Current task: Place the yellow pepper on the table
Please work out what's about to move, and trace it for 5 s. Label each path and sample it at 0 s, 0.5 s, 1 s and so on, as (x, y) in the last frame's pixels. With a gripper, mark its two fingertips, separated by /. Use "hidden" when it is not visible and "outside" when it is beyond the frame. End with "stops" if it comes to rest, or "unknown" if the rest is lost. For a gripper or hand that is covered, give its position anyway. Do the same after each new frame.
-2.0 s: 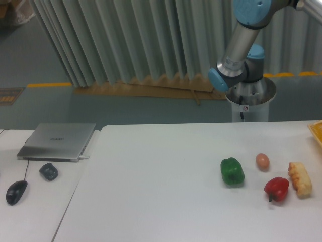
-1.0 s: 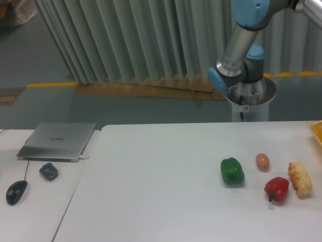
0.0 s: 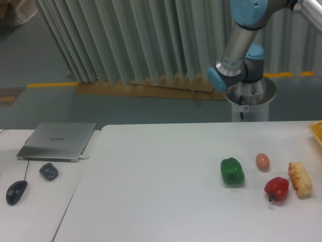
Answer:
yellow bell pepper: hidden hidden hidden hidden (294, 170) (255, 190) (244, 200) (244, 200) (241, 197) stops
gripper: outside outside outside outside (303, 178)/(298, 168) (256, 200)/(250, 190) (249, 208)/(241, 194) (252, 208)/(241, 189) (252, 197)/(241, 180) (275, 181)/(258, 166) outside/(314, 155)

